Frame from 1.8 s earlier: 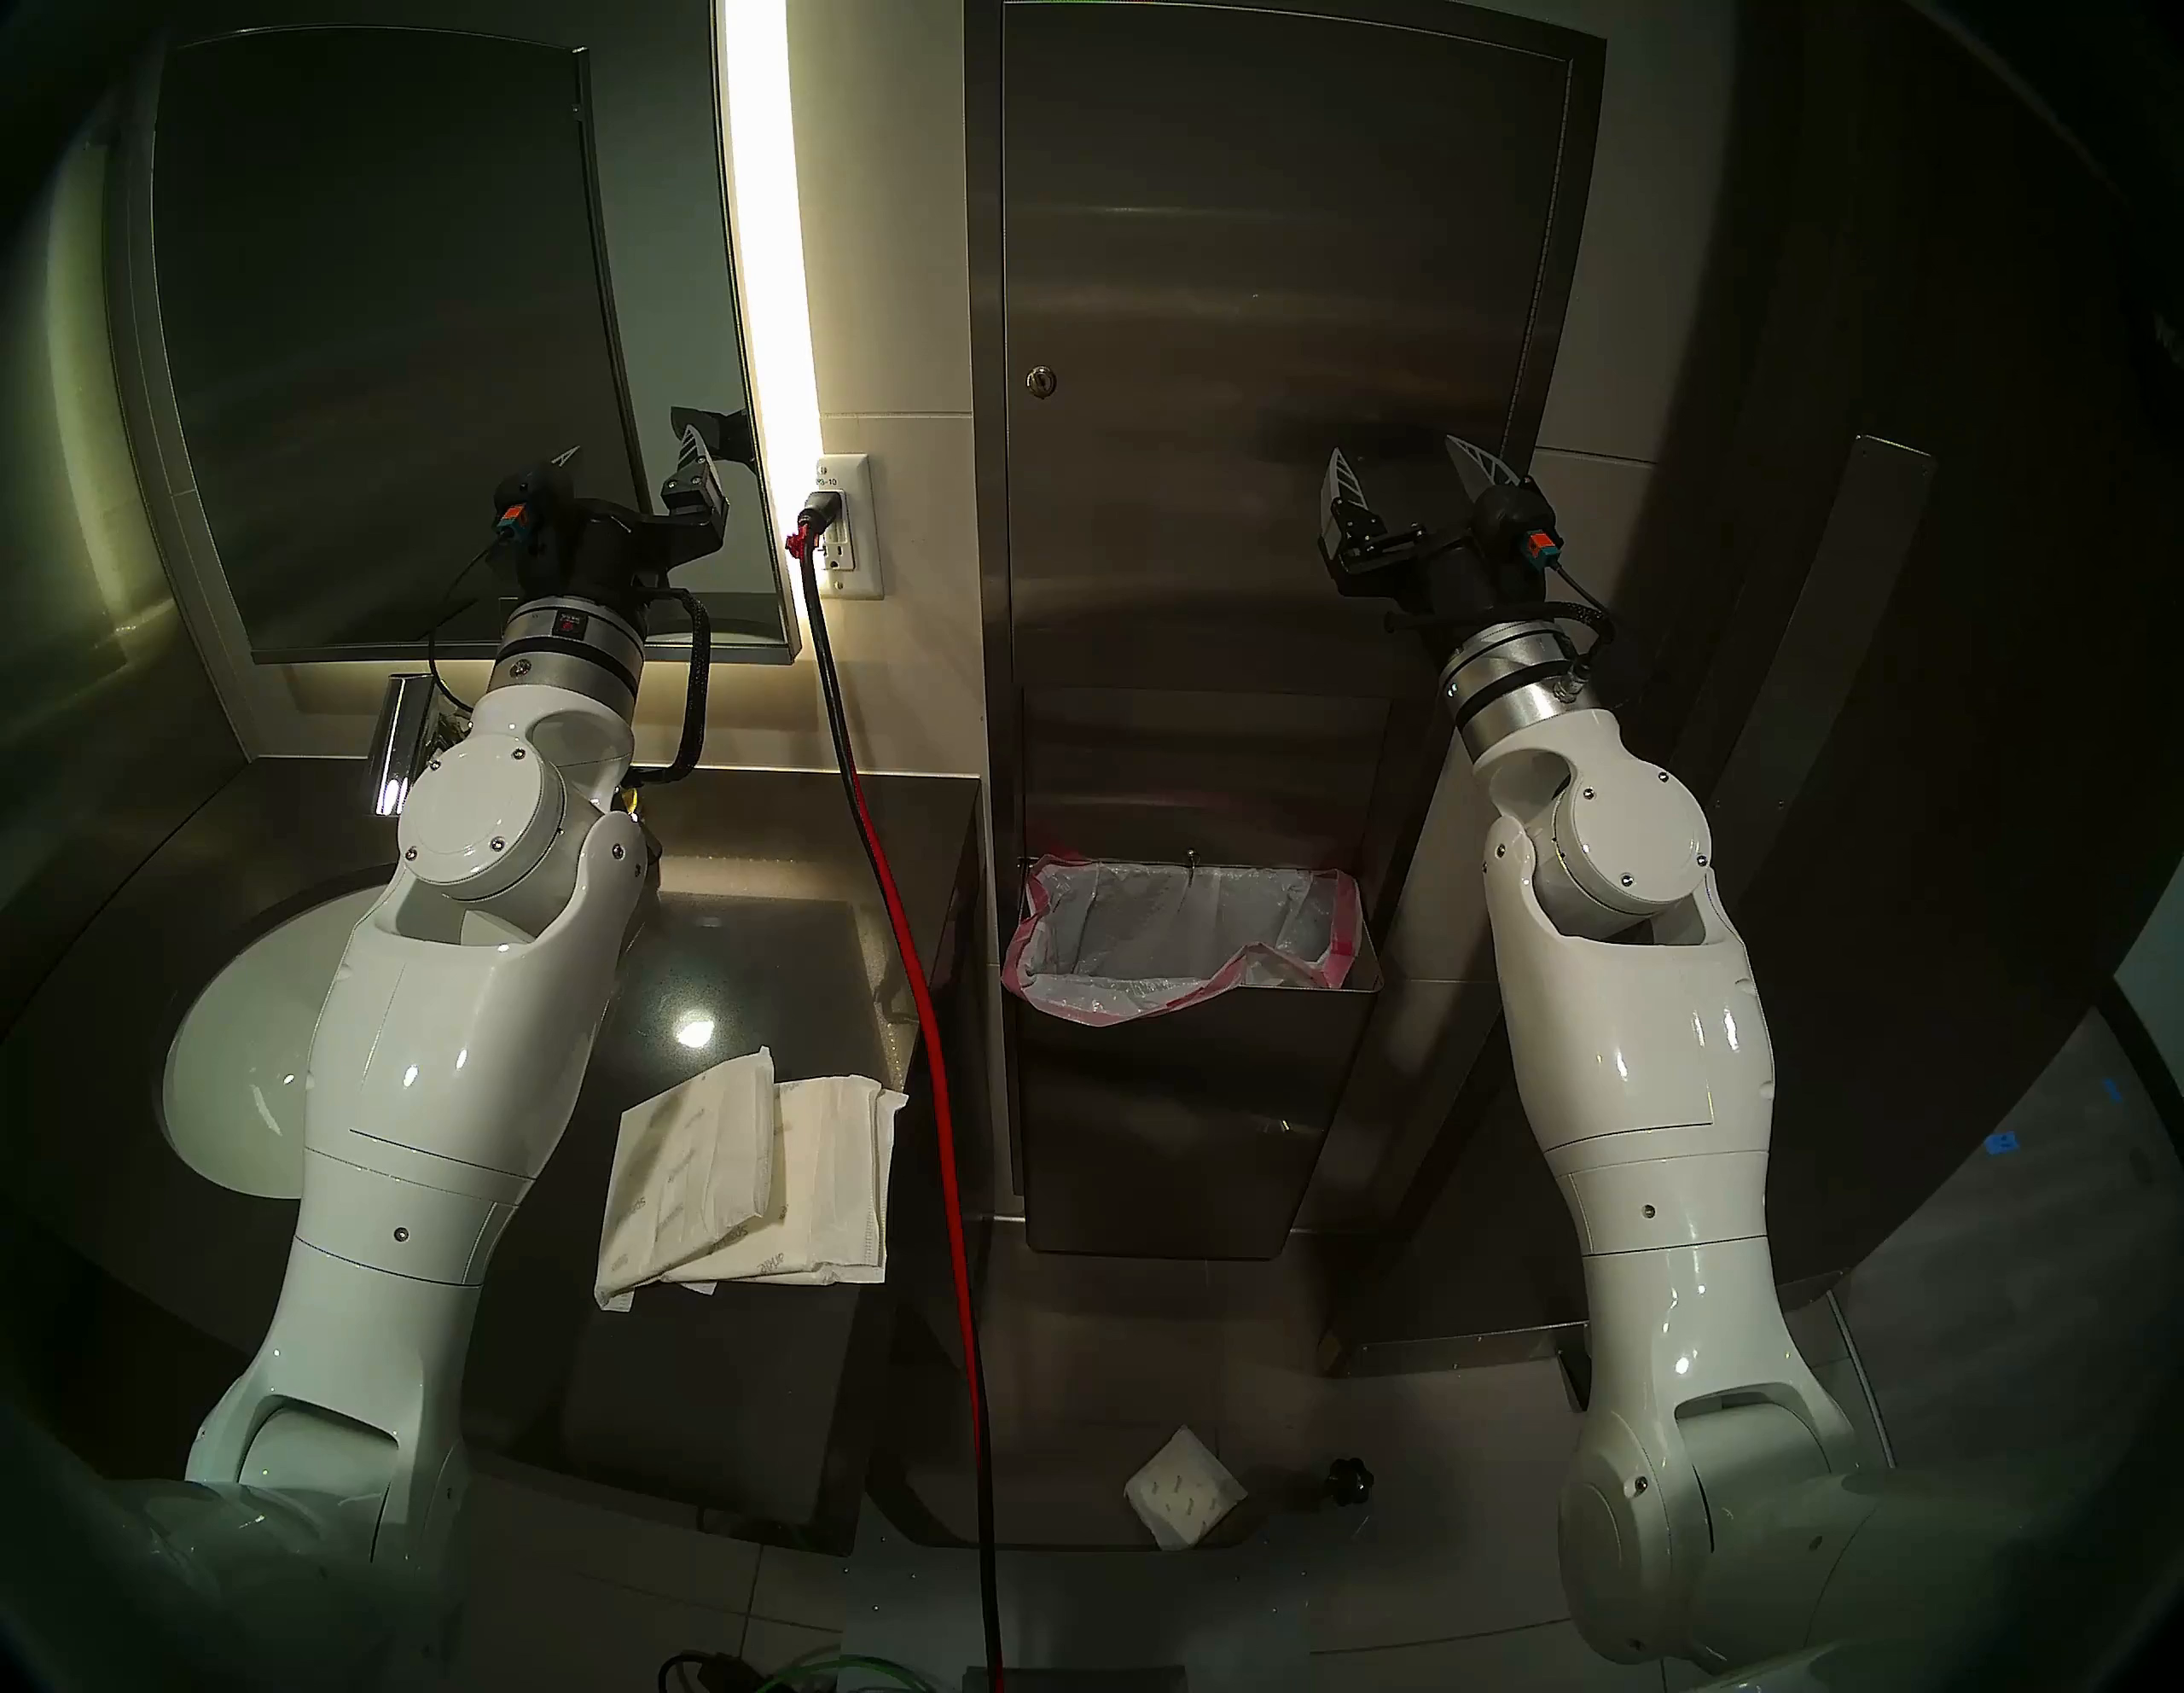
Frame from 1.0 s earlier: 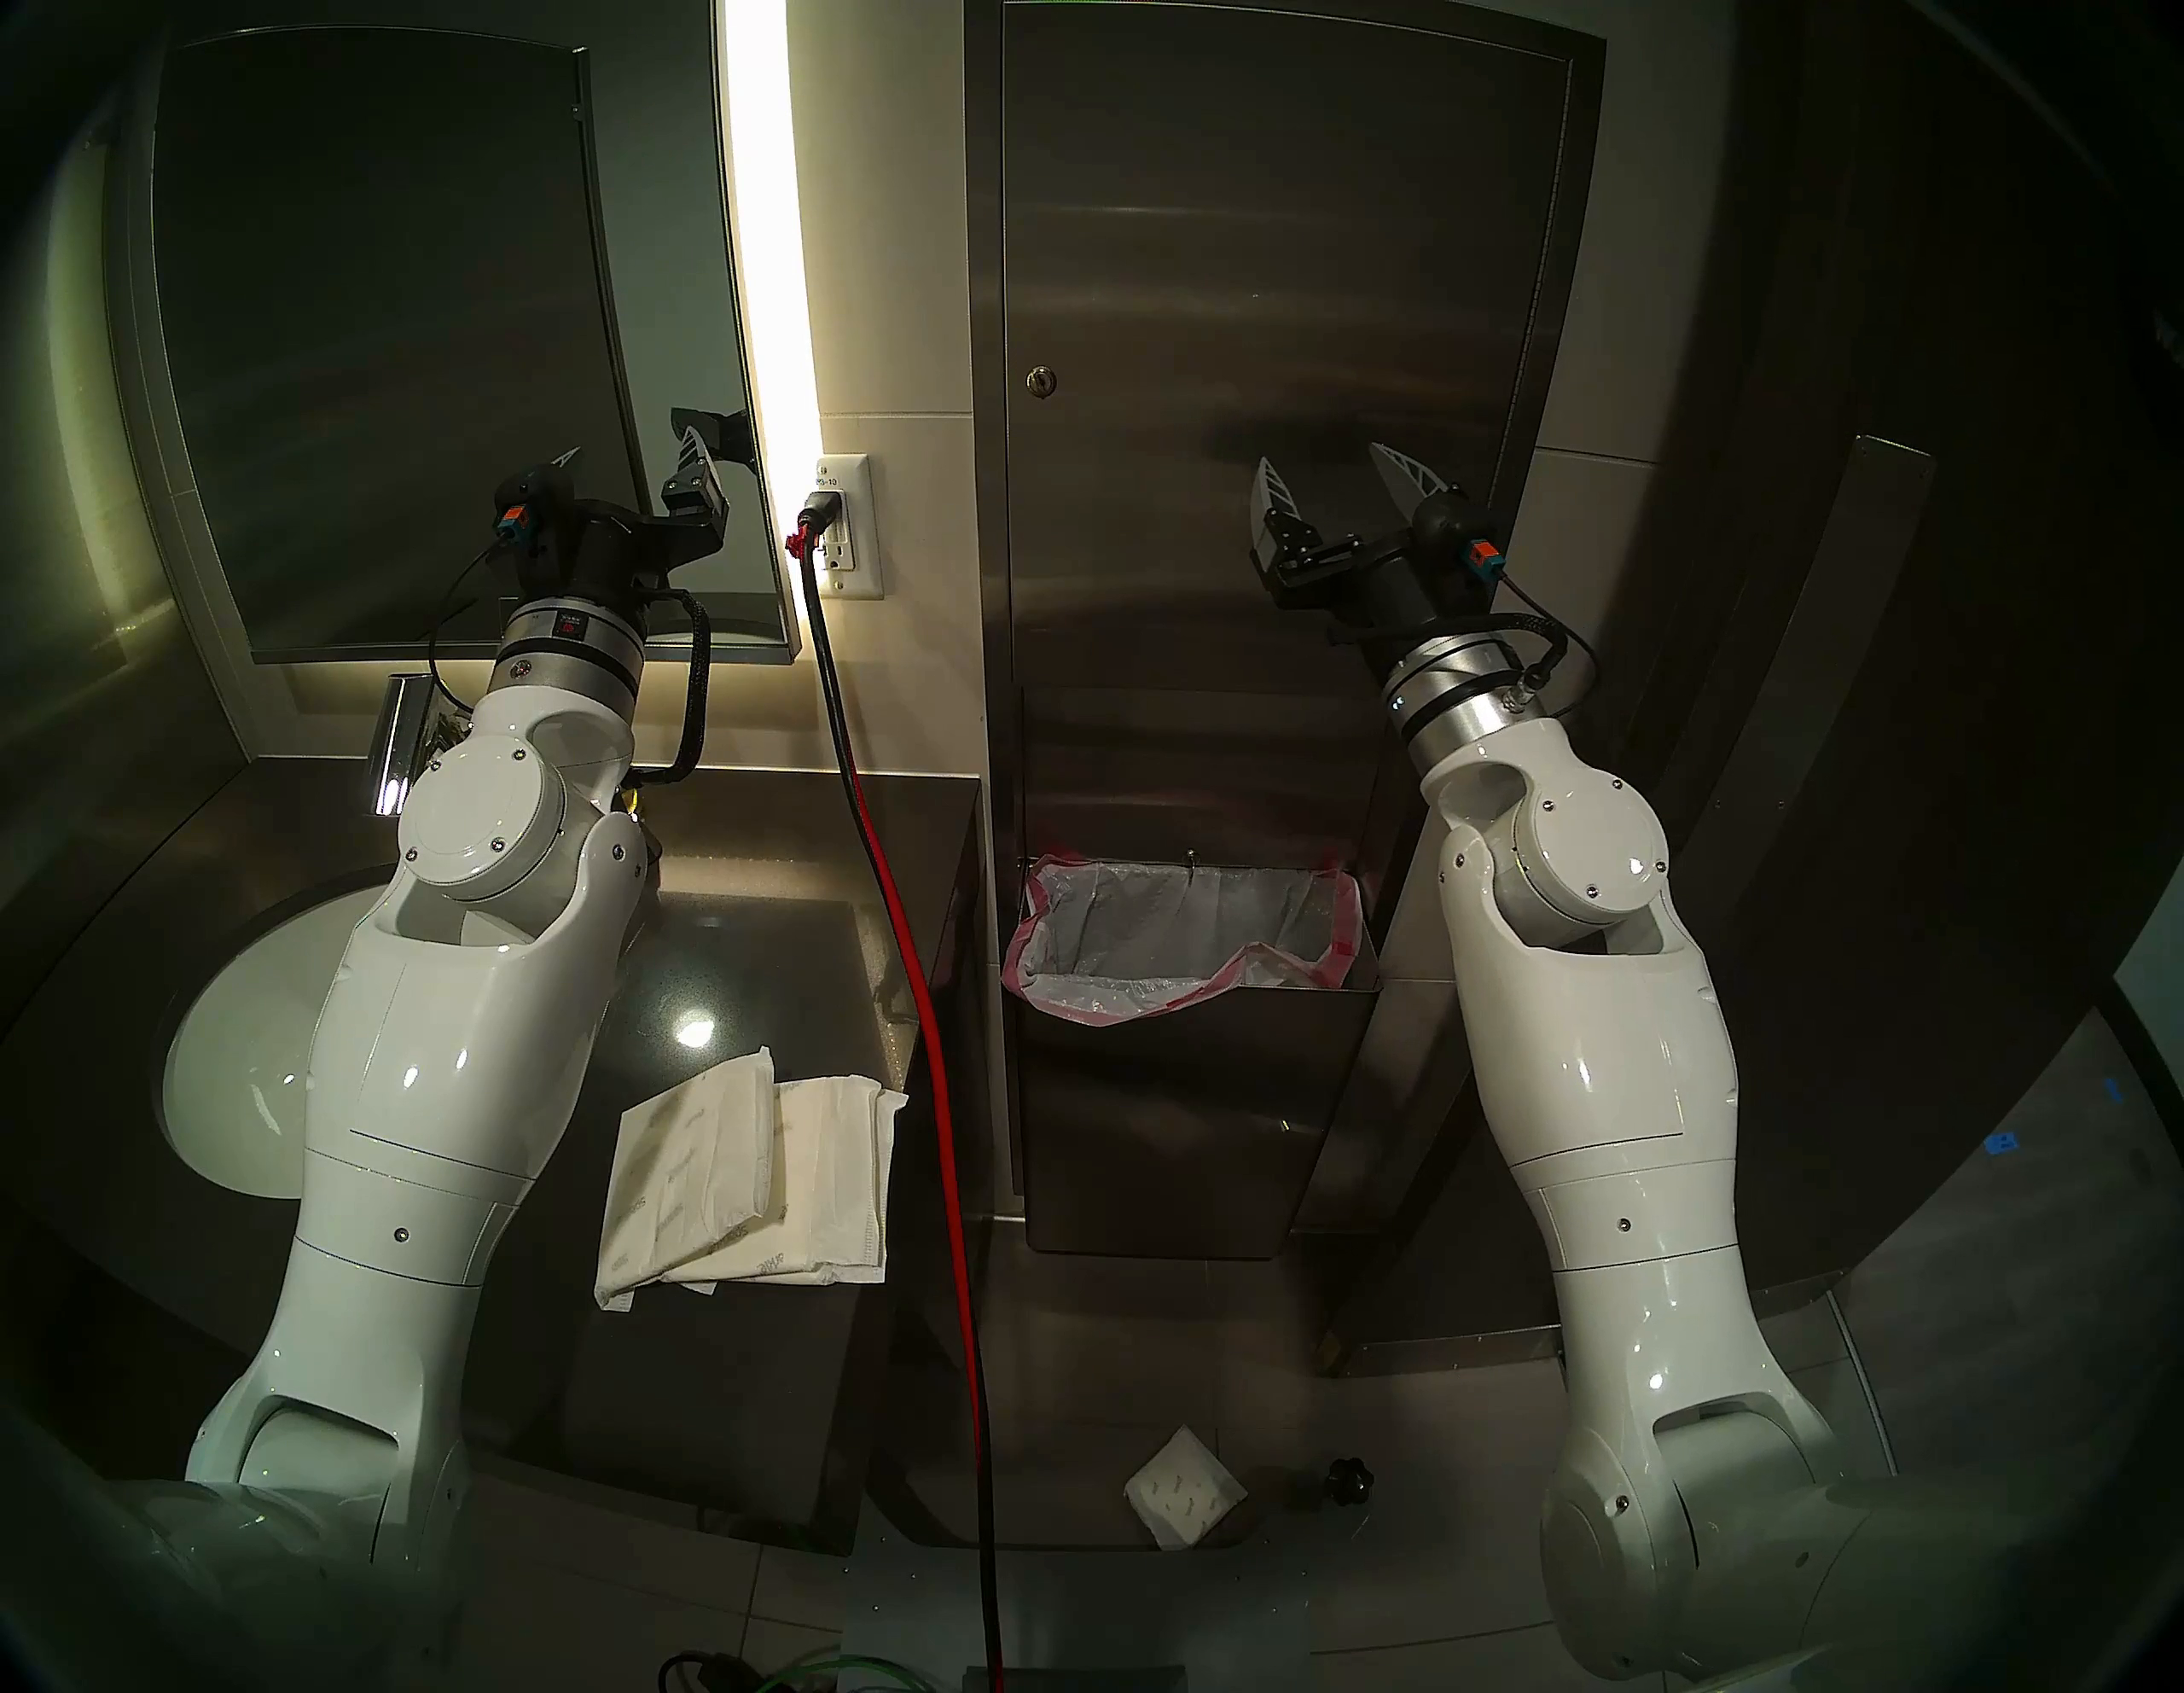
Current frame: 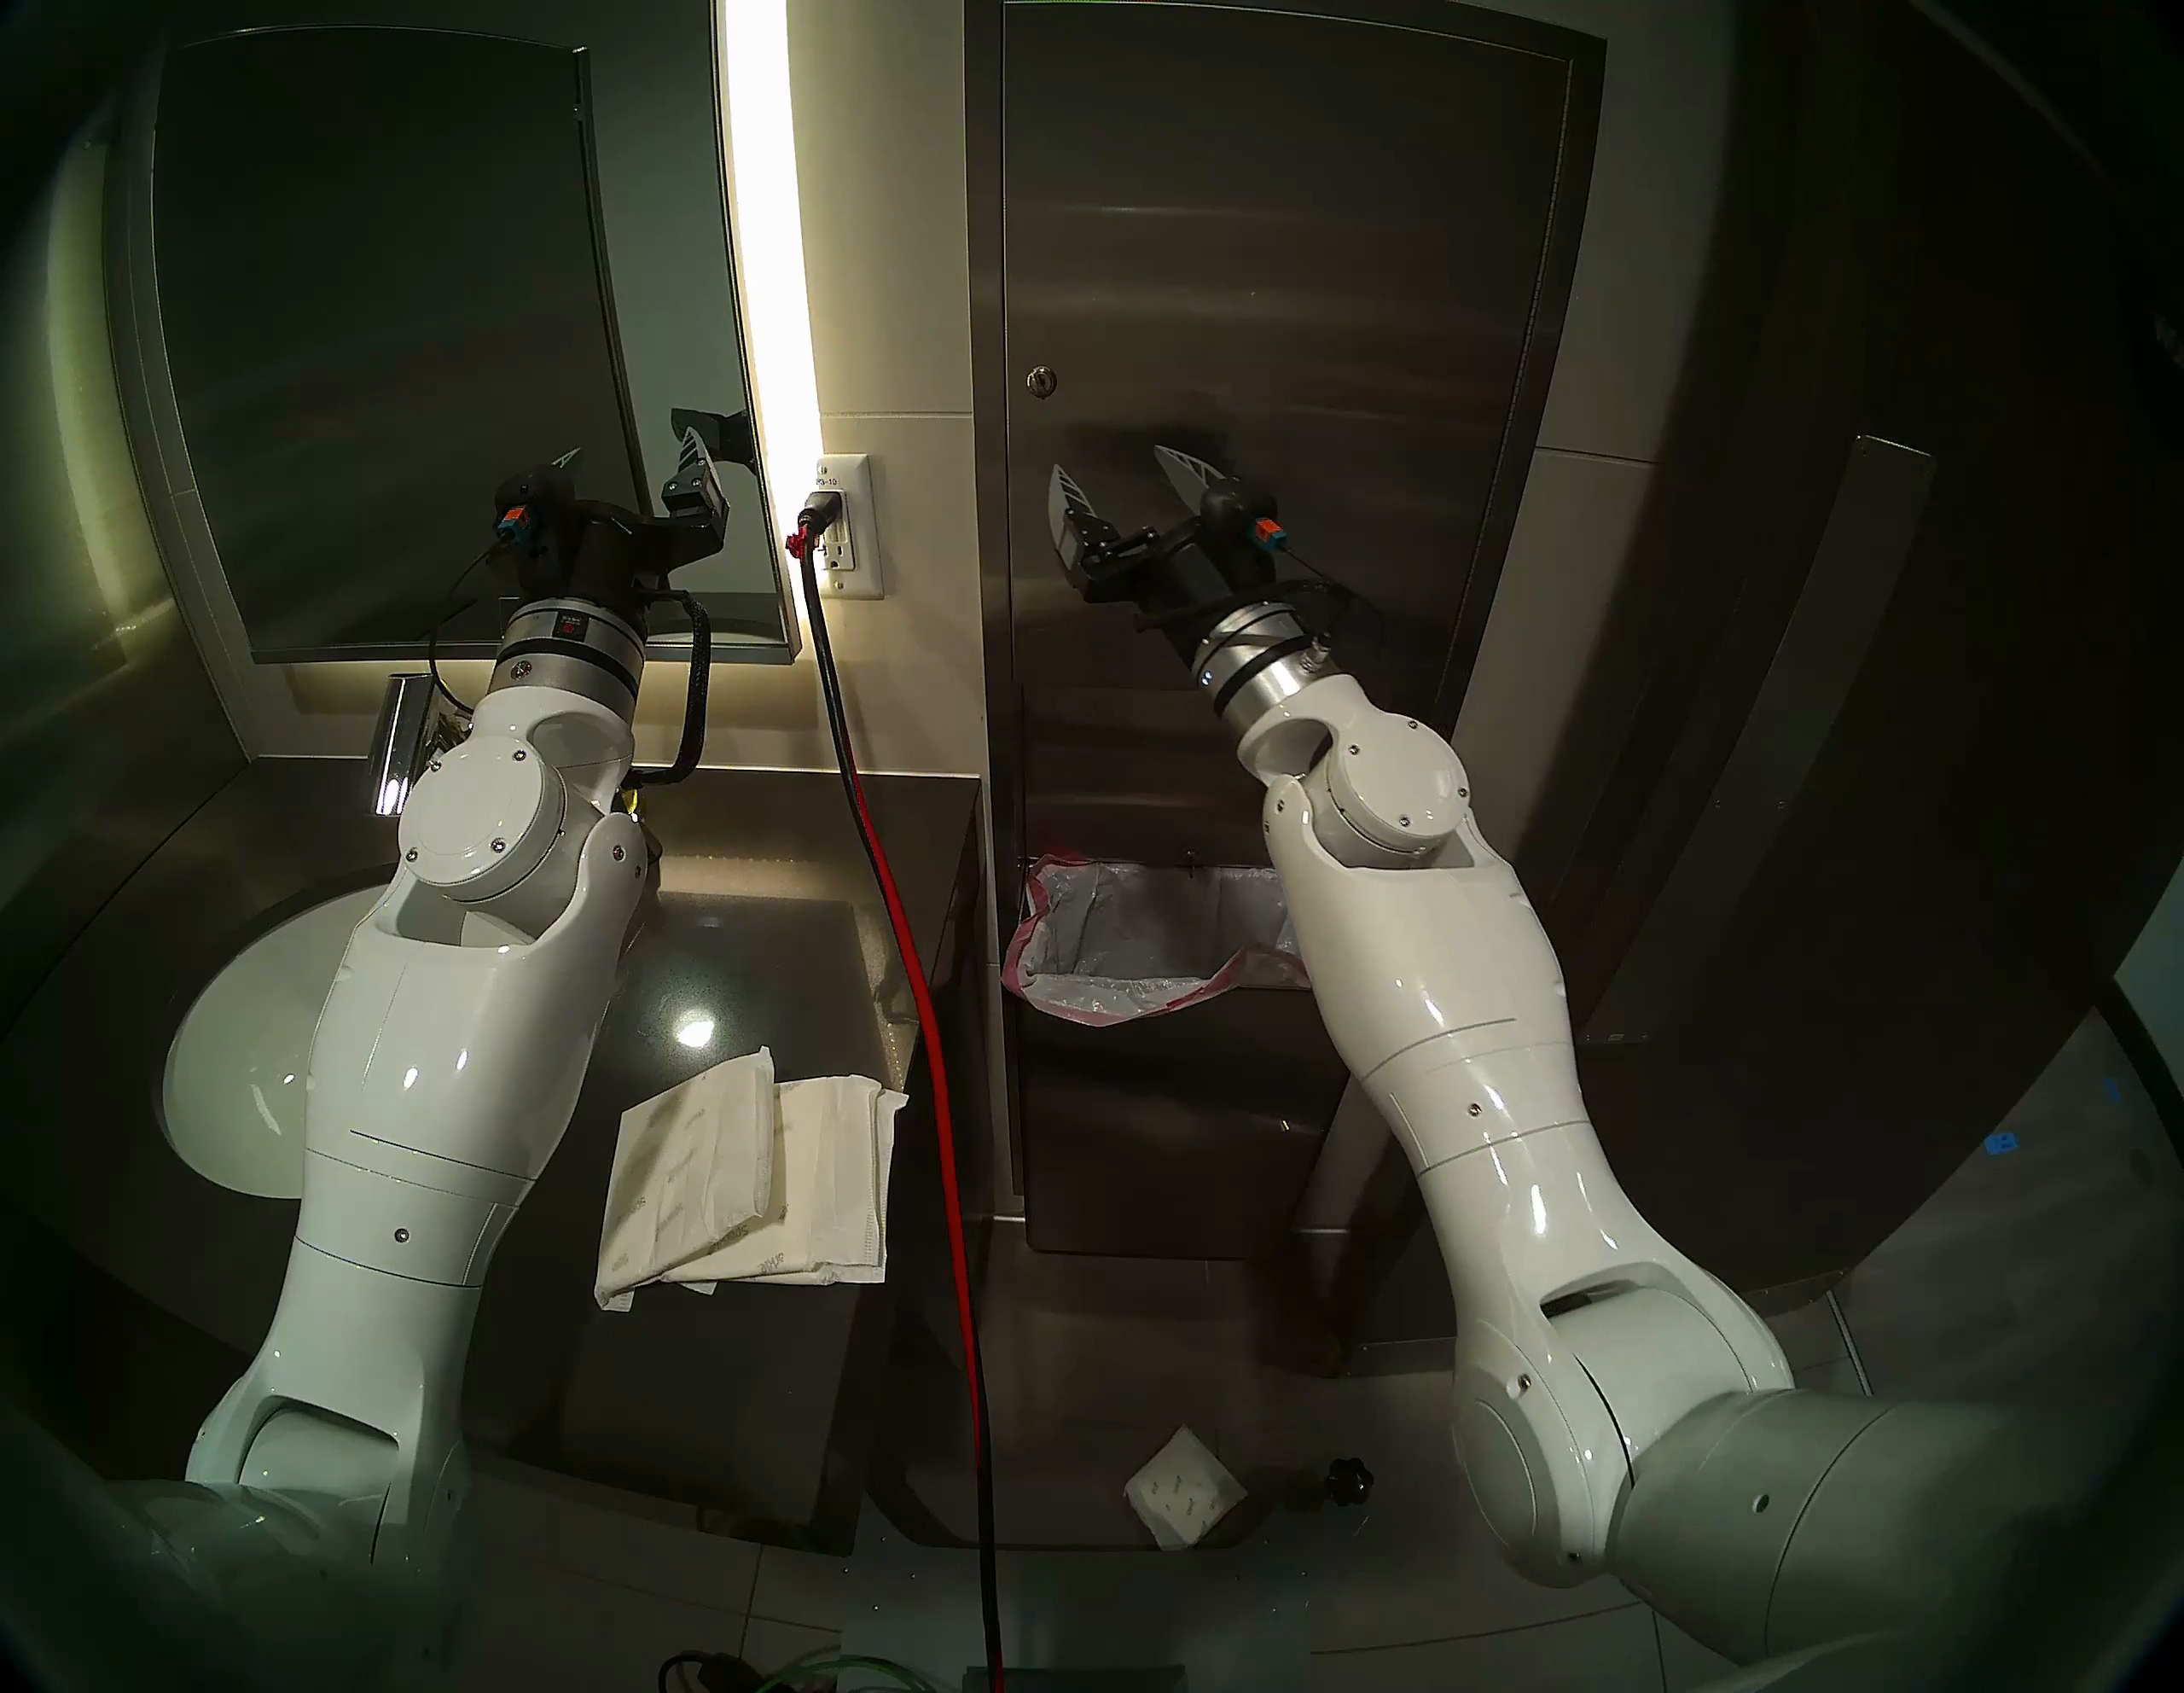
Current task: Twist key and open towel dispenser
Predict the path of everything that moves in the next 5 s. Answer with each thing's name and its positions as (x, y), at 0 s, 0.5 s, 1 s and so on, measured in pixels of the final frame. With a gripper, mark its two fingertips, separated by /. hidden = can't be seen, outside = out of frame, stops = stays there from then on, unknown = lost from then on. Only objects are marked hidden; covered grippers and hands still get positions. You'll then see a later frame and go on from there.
robot's right gripper: (1181, 484)/(1086, 504) (1137, 457)/(1042, 477) (1118, 424)/(1022, 451) (1109, 401)/(1011, 431) (1121, 404)/(1022, 433) (1105, 410)/(1009, 441) (1082, 407)/(1031, 424) (1067, 411)/(1054, 414) stops

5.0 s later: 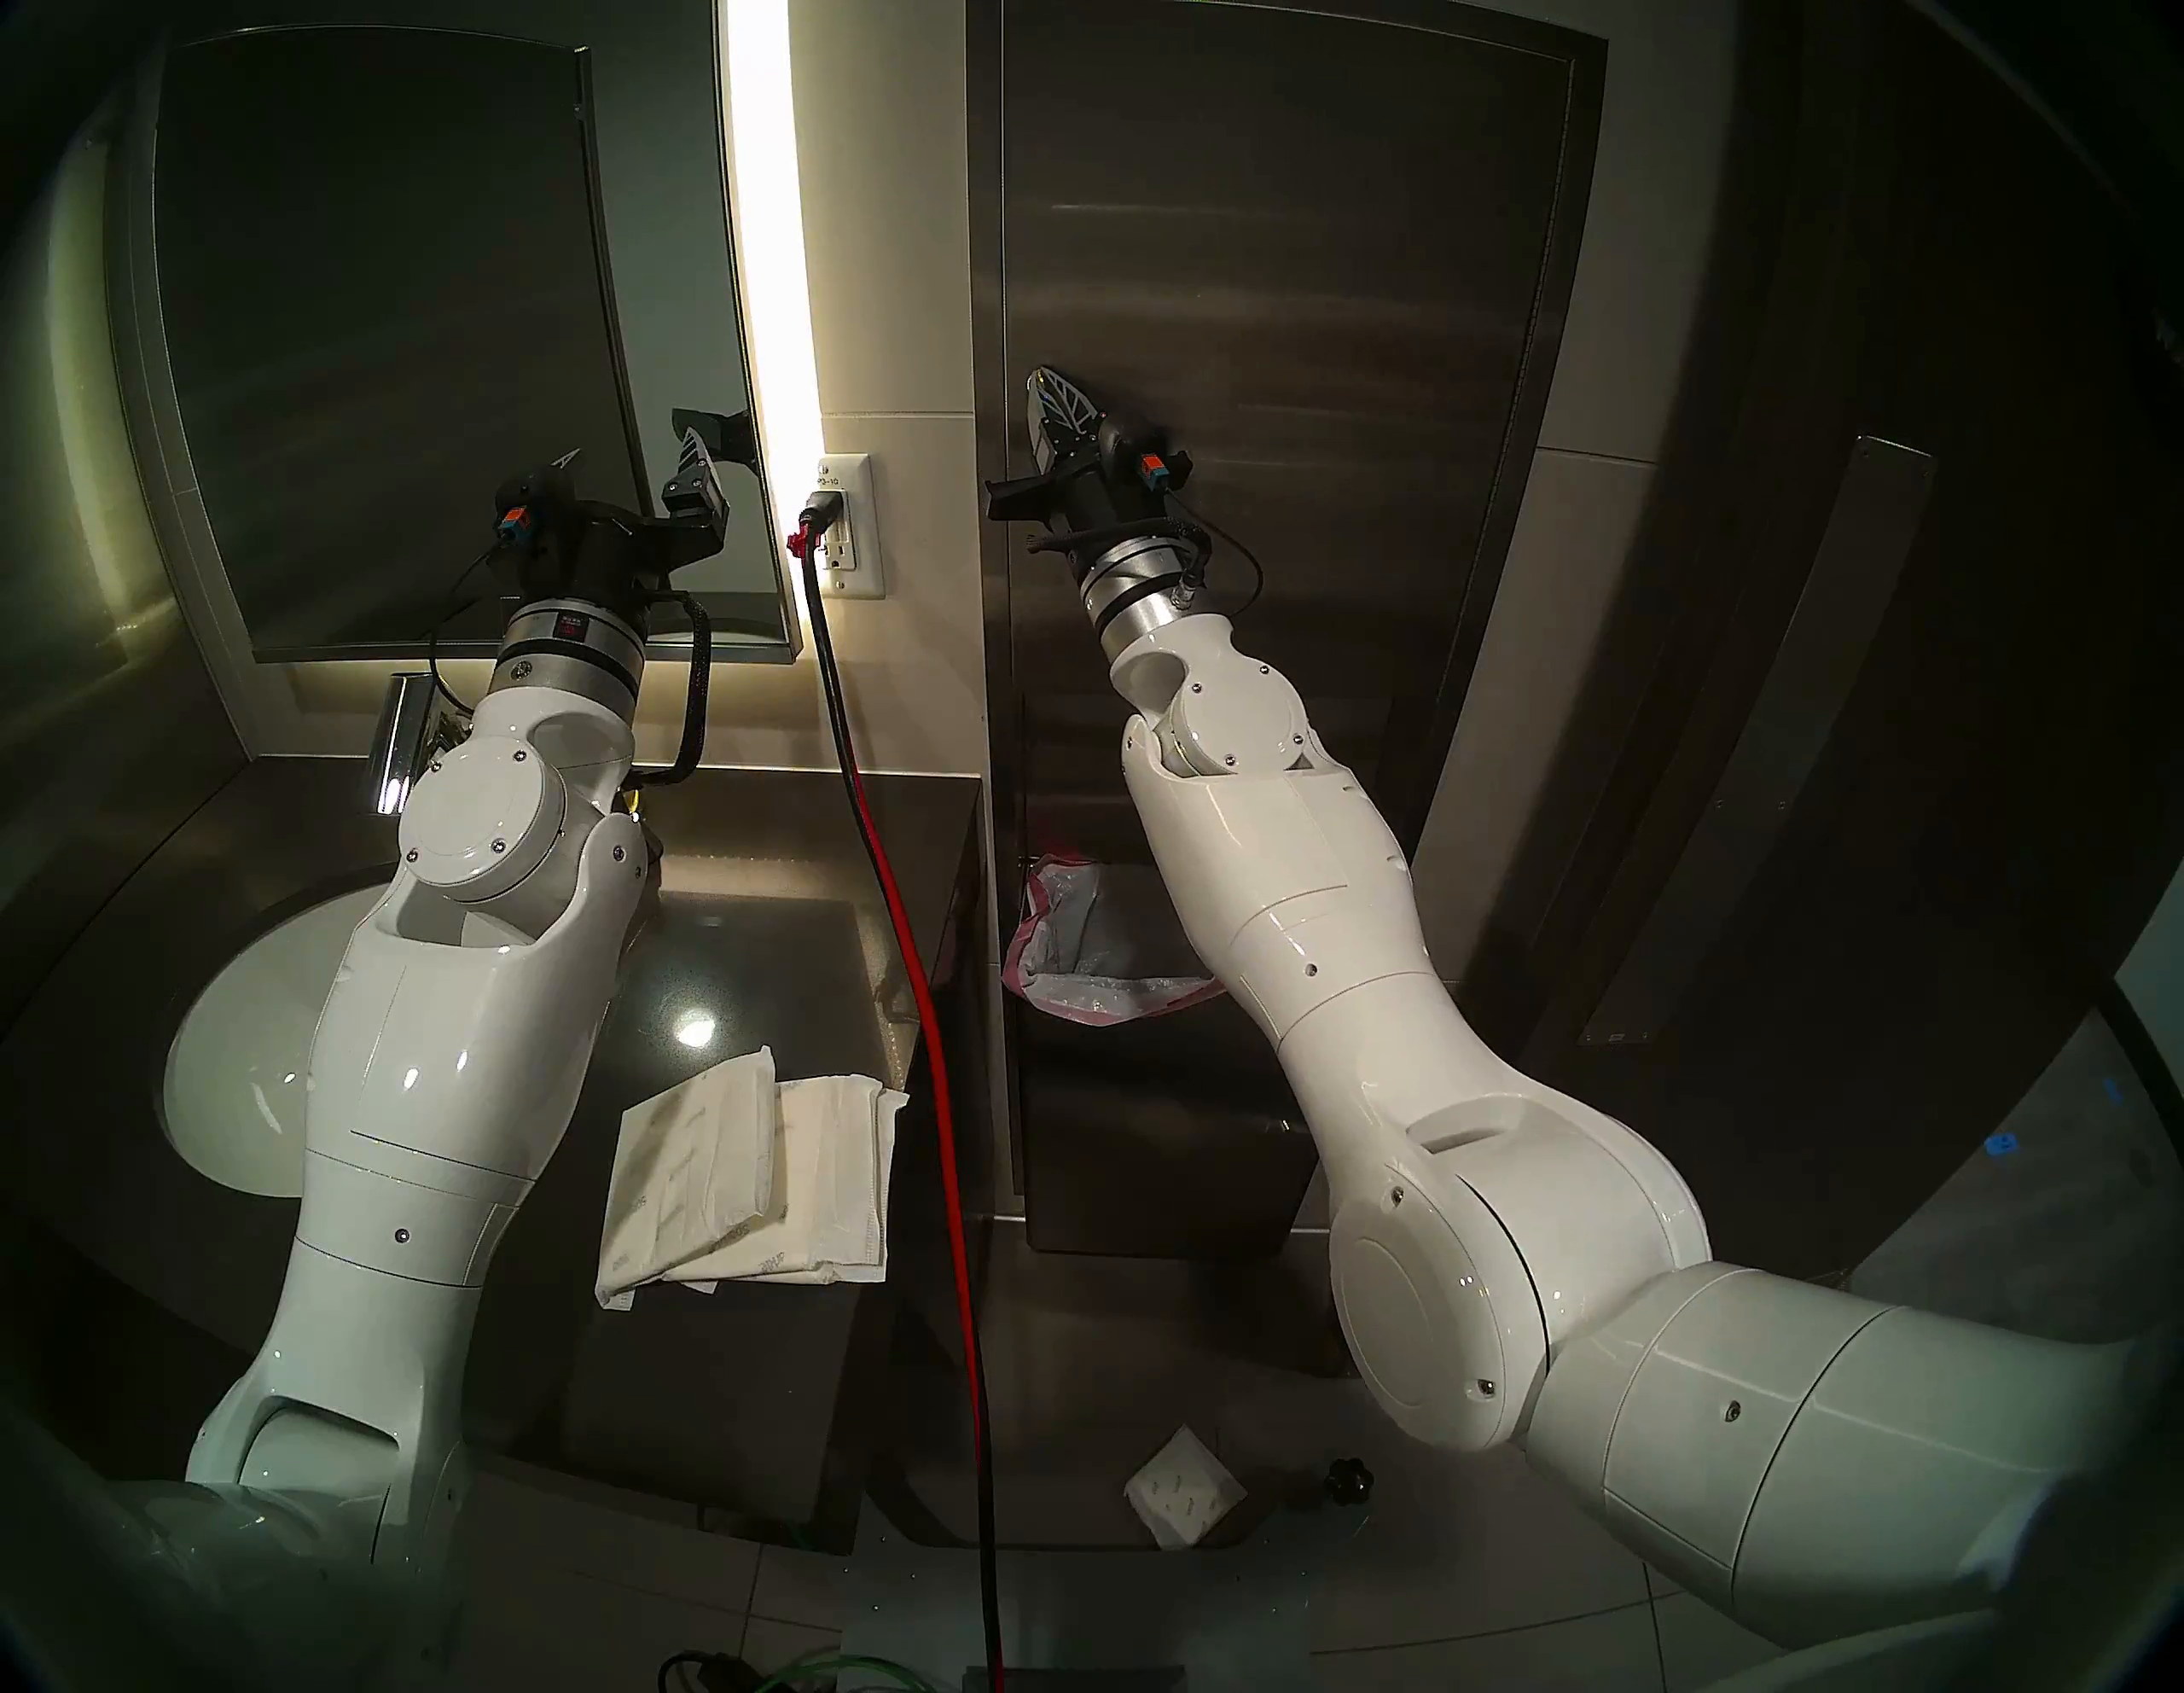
steel towel dispenser door: (1256, 369) (1258, 369) (1261, 370) (1264, 373) (1269, 375) (1275, 378) (1292, 381) (1312, 384) (1327, 387) stops
small brass key: (1041, 382) (1043, 385) (1049, 390) (1057, 398) (1069, 408) (1082, 415) (1109, 420) (1139, 424) (1160, 427) stops
robot's right gripper: (1062, 413)/(1059, 414) (1067, 418)/(1064, 419) (1078, 428)/(1075, 429) (1091, 436)/(1088, 437) (1114, 448)/(1111, 449) (1133, 455)/(1131, 456) (1162, 463)/(1159, 464) (1208, 472)/(1205, 473) (1231, 473)/(1228, 474) stops

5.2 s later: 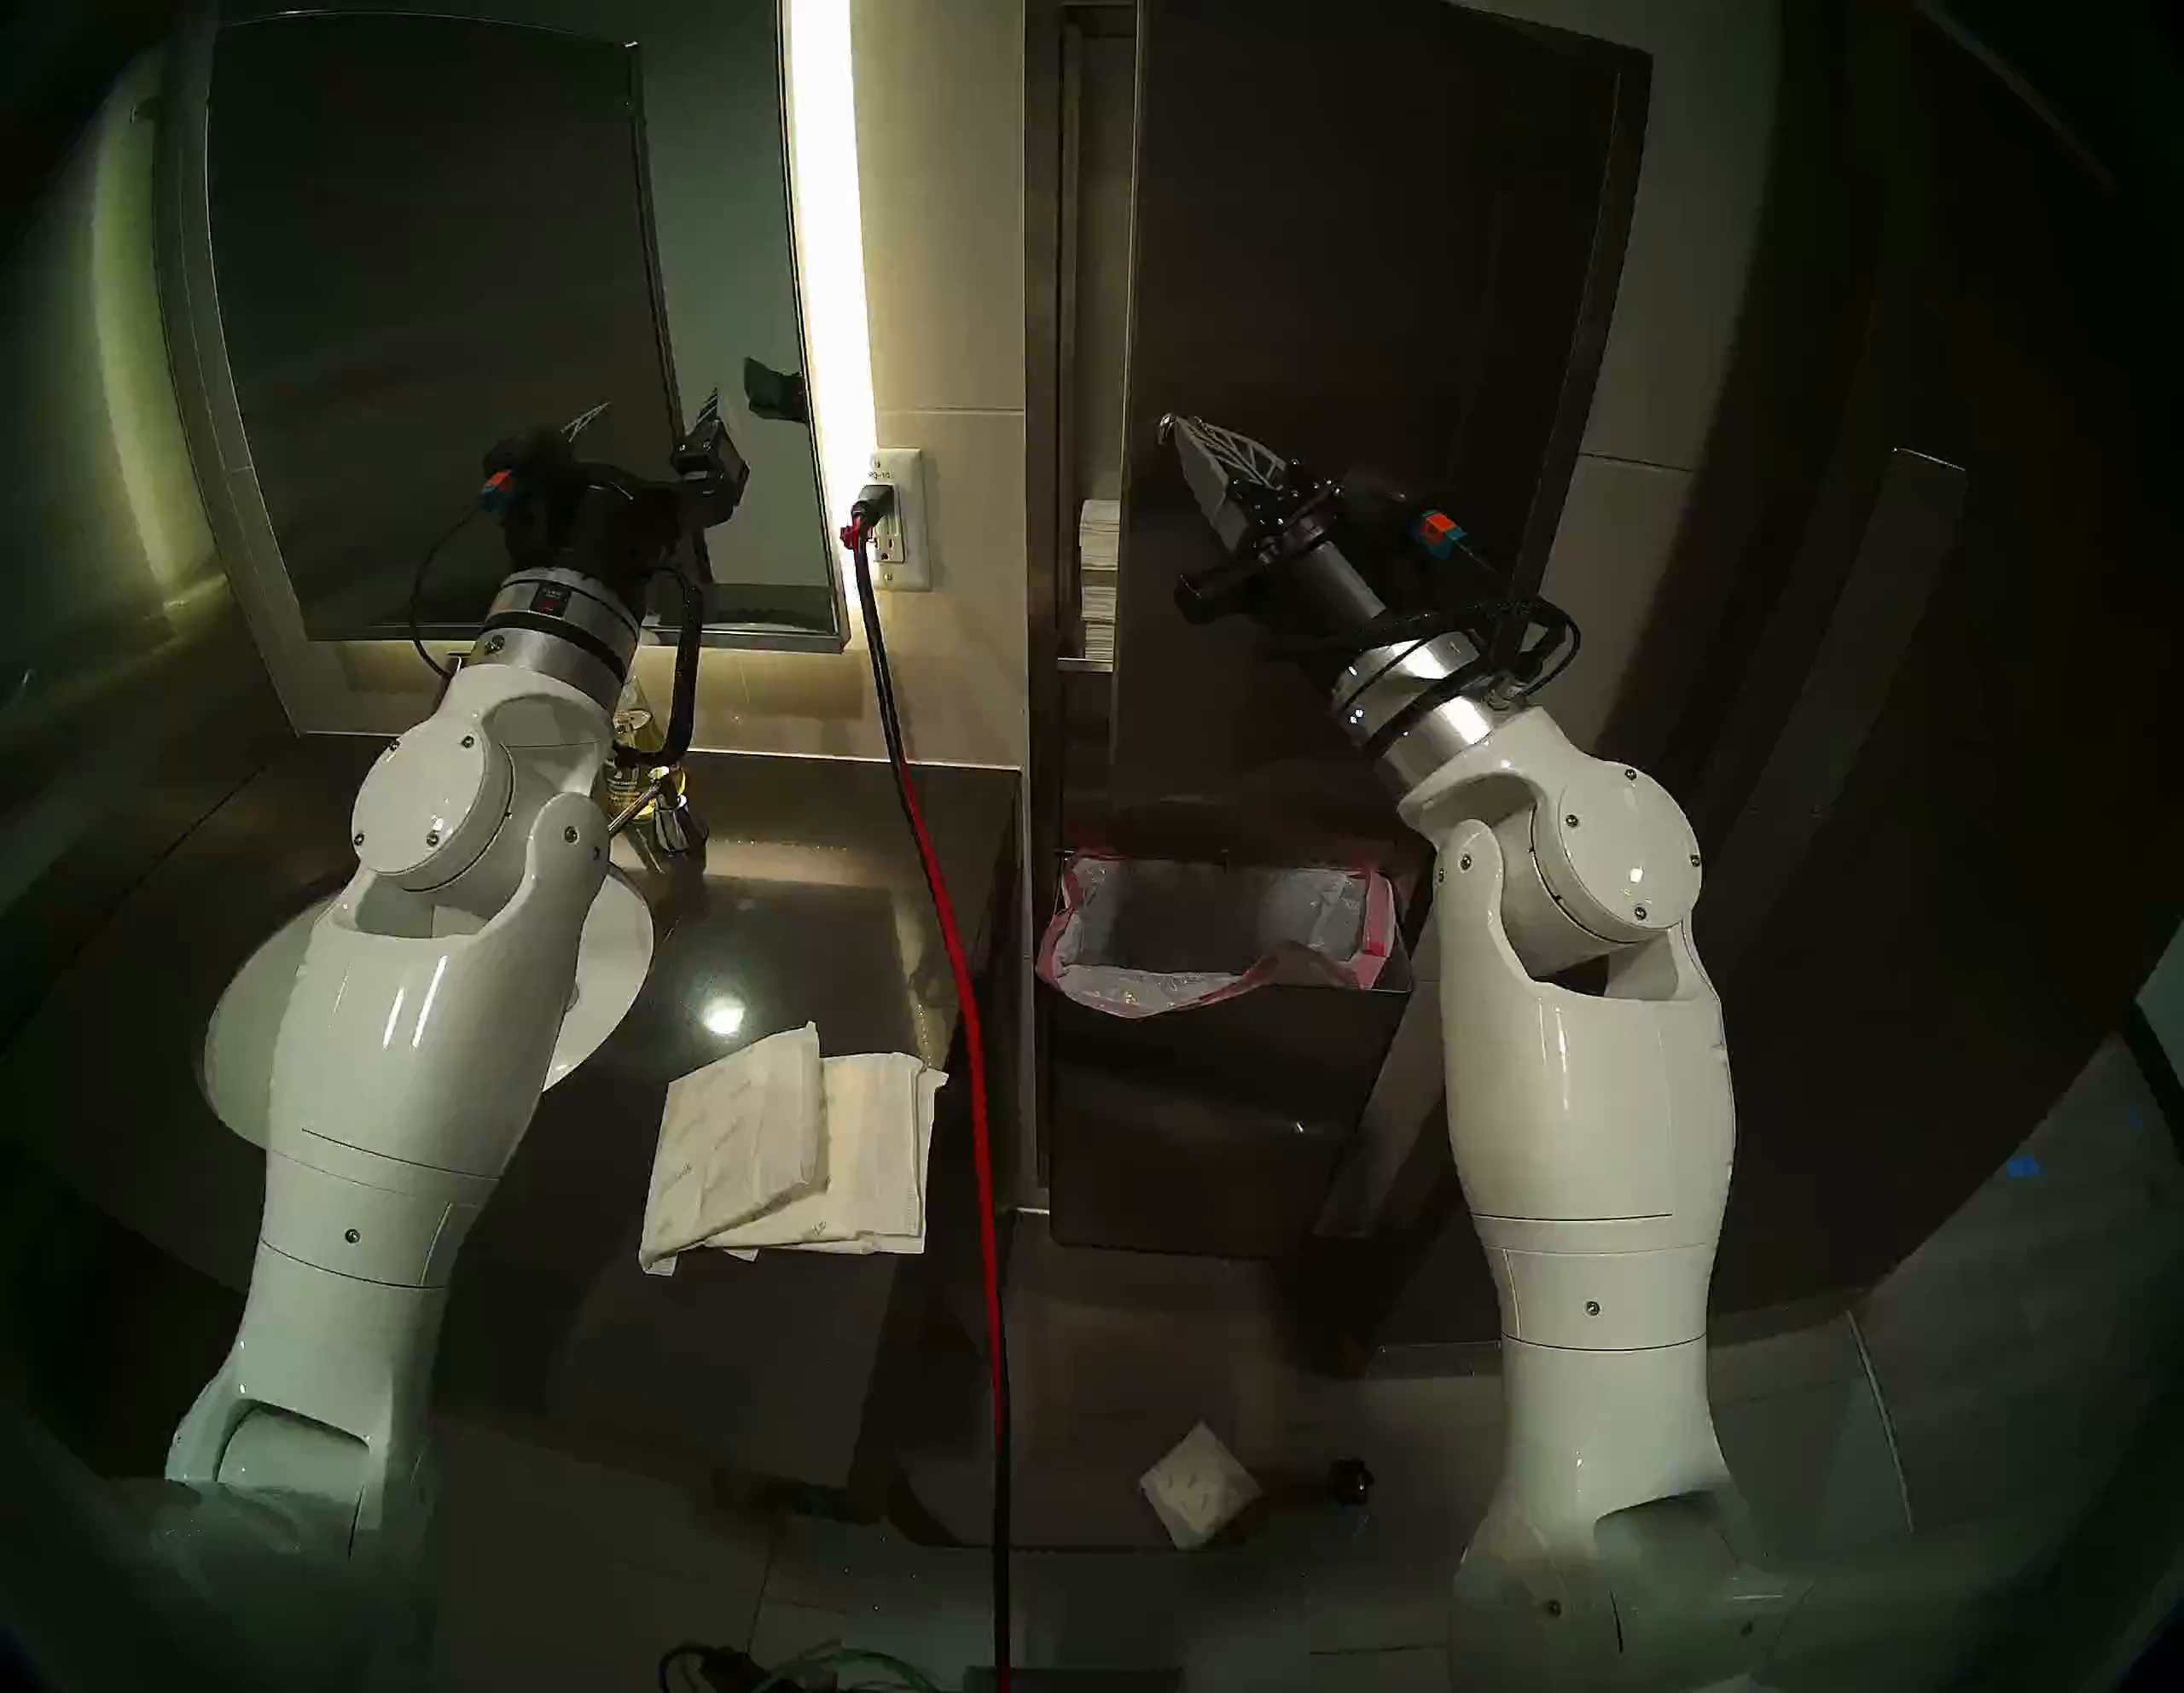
robot's left gripper: (582, 444)/(694, 427) (643, 409)/(751, 397) (737, 395)/(840, 388) (734, 370)/(838, 359) (738, 343)/(845, 331) (859, 305)/(967, 297) (991, 278)/(995, 278) (1079, 318)/(1083, 318) (1112, 335)/(1116, 335) (1118, 327)/(1122, 327) (1117, 318)/(1121, 318)

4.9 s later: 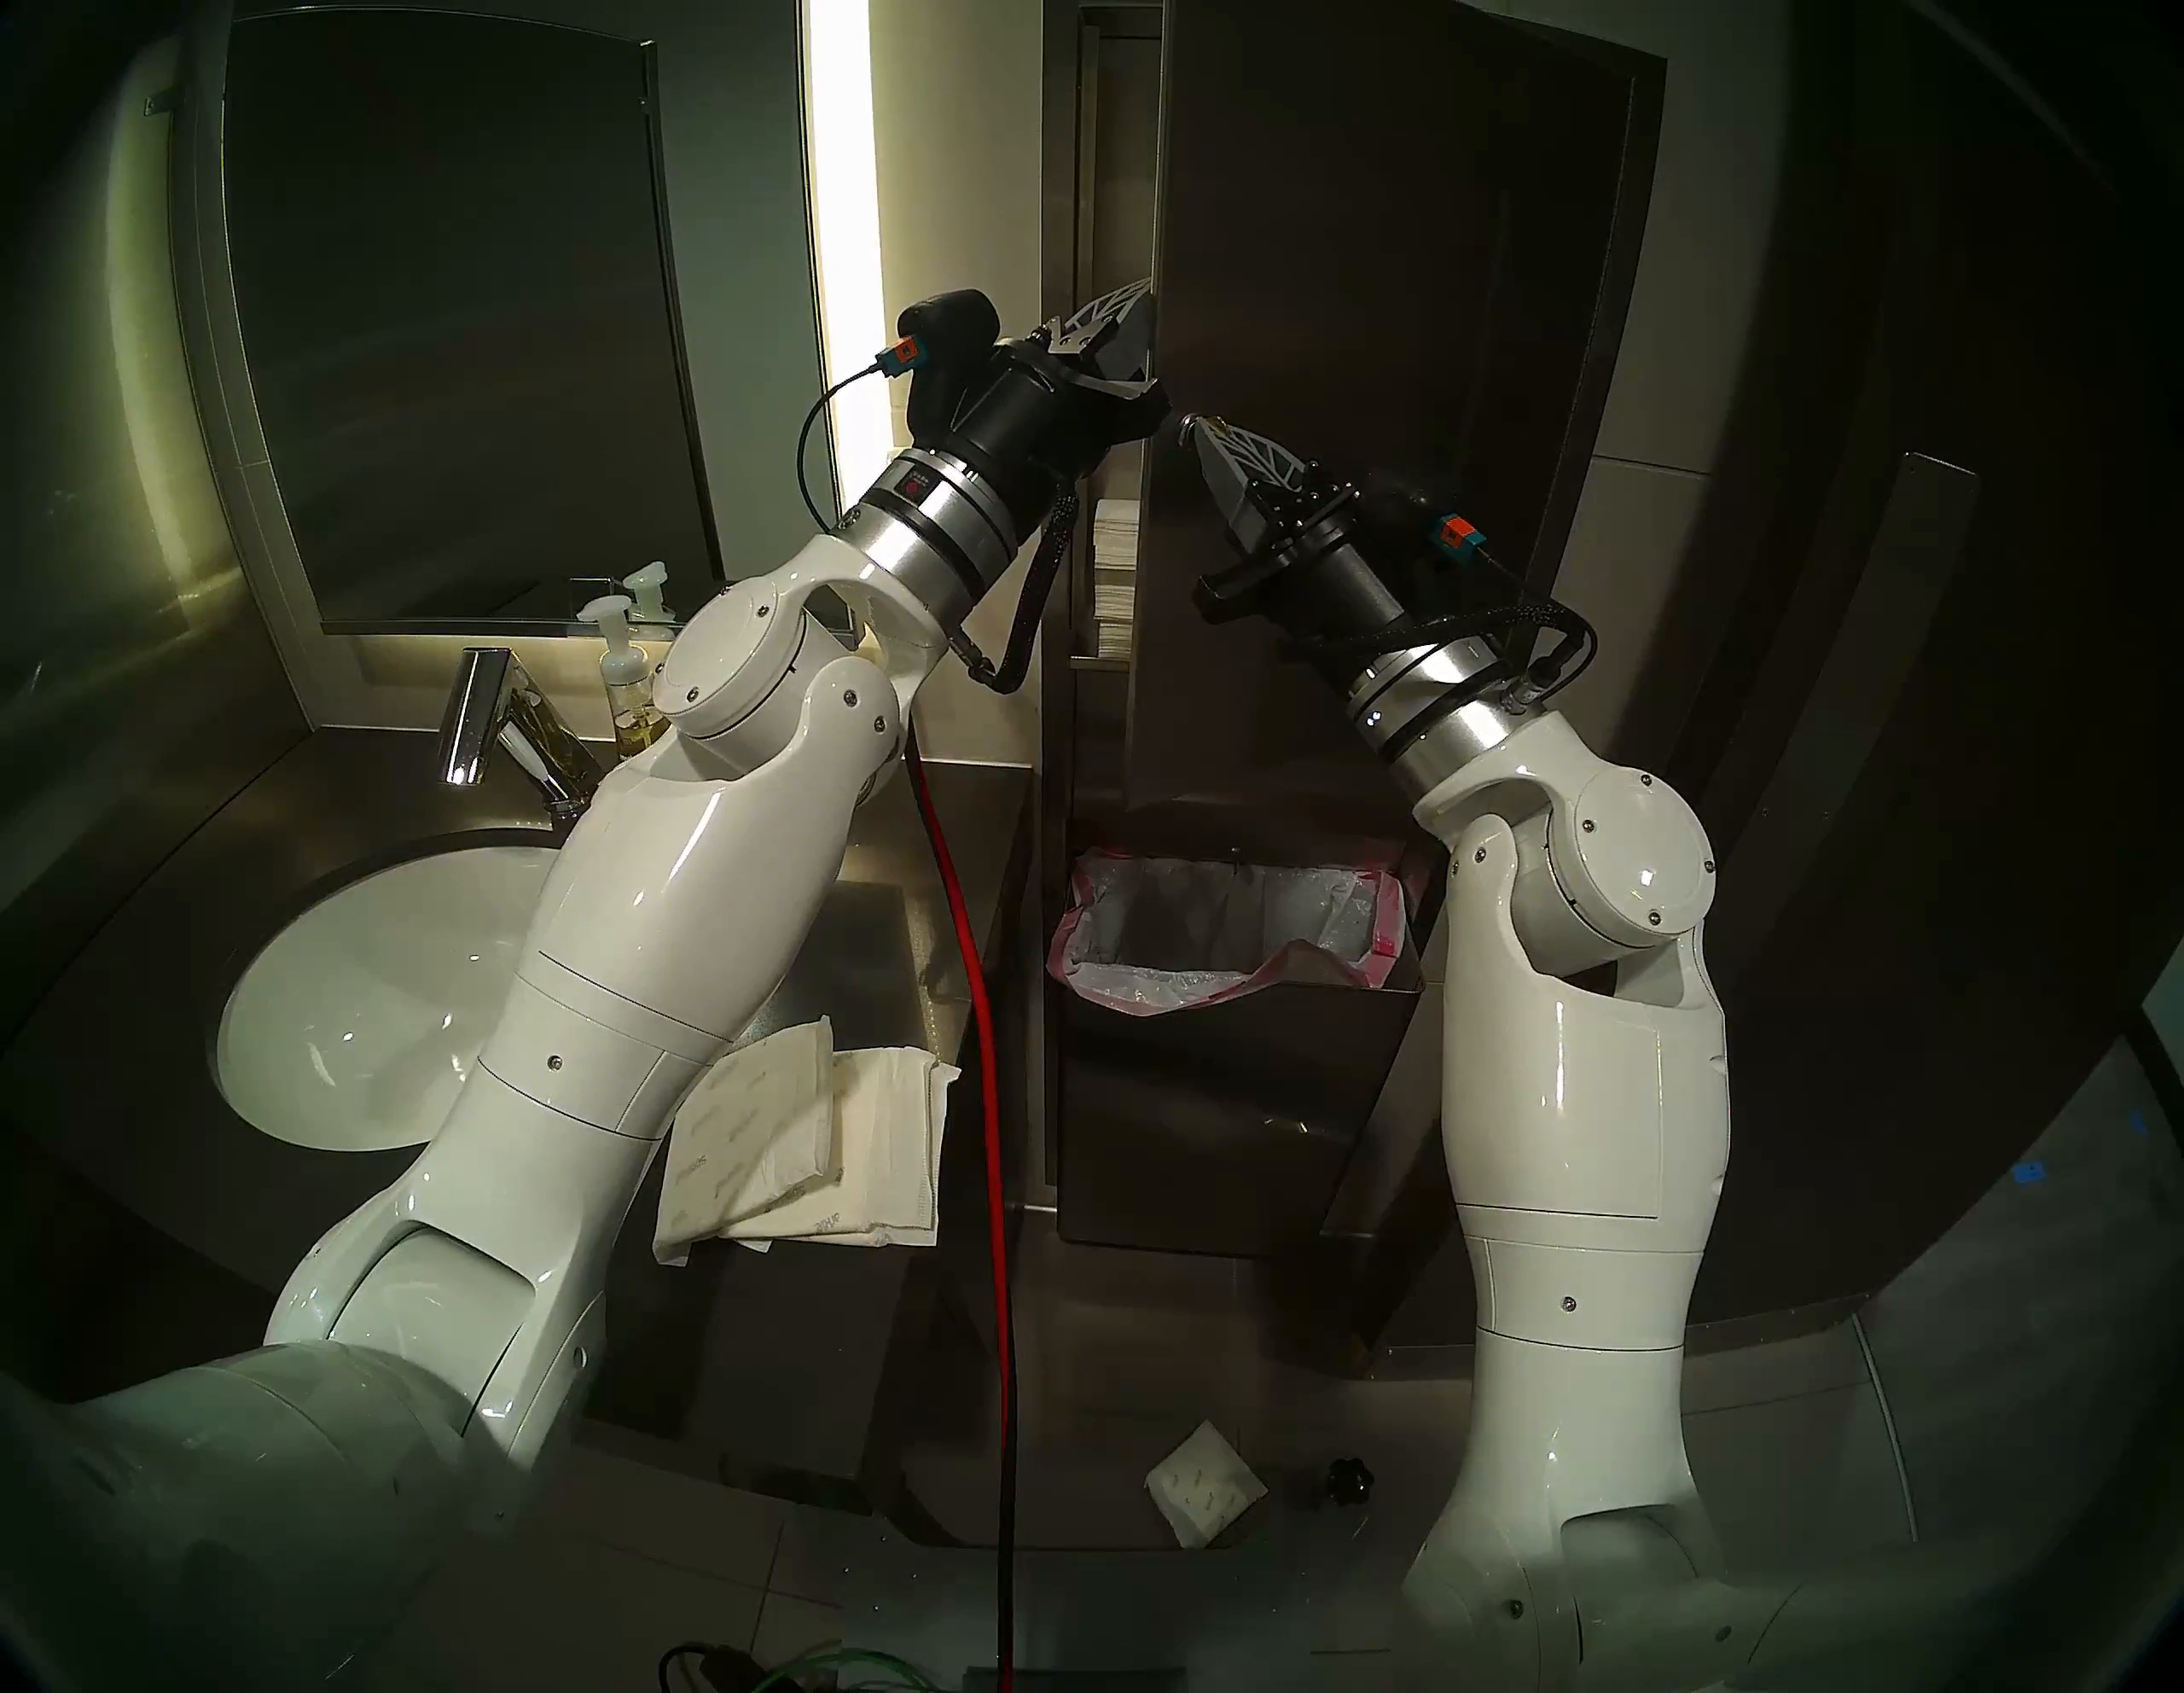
steel towel dispenser door: (1355, 393) (1355, 393) (1360, 395) (1364, 396) (1366, 396) (1368, 396) (1366, 396) (1373, 399) (1383, 402) (1413, 412) (1437, 421)
small brass key: (1194, 430) (1194, 430) (1211, 436) (1220, 440) (1223, 440) (1225, 440) (1222, 438) (1241, 442) (1262, 449) (1323, 466) (1370, 481)
robot's left gripper: (1117, 318)/(1121, 318) (1117, 318)/(1121, 318) (1130, 316)/(1134, 316) (1135, 315)/(1139, 315) (1144, 311)/(1148, 310) (1143, 303)/(1147, 303) (1136, 302)/(1140, 302) (1155, 283)/(1159, 283) (1177, 278)/(1181, 278) (1234, 287)/(1239, 287) (1286, 277)/(1290, 277)
robot's right gripper: (1258, 474)/(1255, 475) (1258, 474)/(1255, 475) (1338, 464)/(1252, 488) (1348, 463)/(1240, 497) (1342, 525)/(1242, 567) (1382, 650)/(1292, 695) (1473, 801)/(1391, 848) (1512, 905)/(1438, 962) (1527, 945)/(1455, 1005) stops

